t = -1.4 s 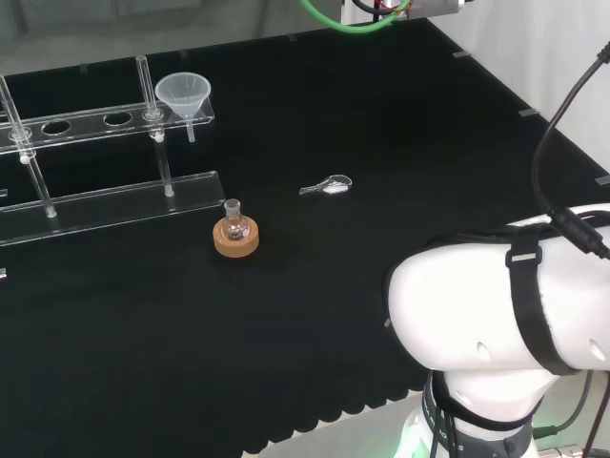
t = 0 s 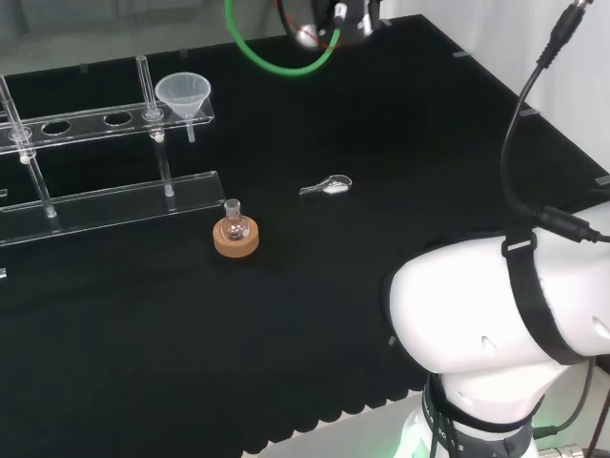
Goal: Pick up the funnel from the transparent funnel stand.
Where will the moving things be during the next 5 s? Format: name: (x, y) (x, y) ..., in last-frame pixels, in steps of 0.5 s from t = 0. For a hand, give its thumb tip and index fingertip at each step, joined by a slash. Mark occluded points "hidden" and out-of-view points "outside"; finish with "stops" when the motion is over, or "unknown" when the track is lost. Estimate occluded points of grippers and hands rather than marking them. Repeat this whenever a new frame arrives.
translucent plastic funnel: (184, 98) (184, 98) (184, 98) (184, 98) (184, 98) (184, 98) (183, 100) (182, 102) (174, 100) (168, 63) (175, 28)
five-fingered robot hand: outside outside (155, 26)/(235, 81) (135, 37)/(213, 88) (134, 67)/(211, 104) (131, 95)/(207, 121) (142, 103)/(212, 123) (150, 109)/(213, 125) (142, 108)/(203, 125) (137, 73)/(197, 94) (140, 38)/(206, 58)

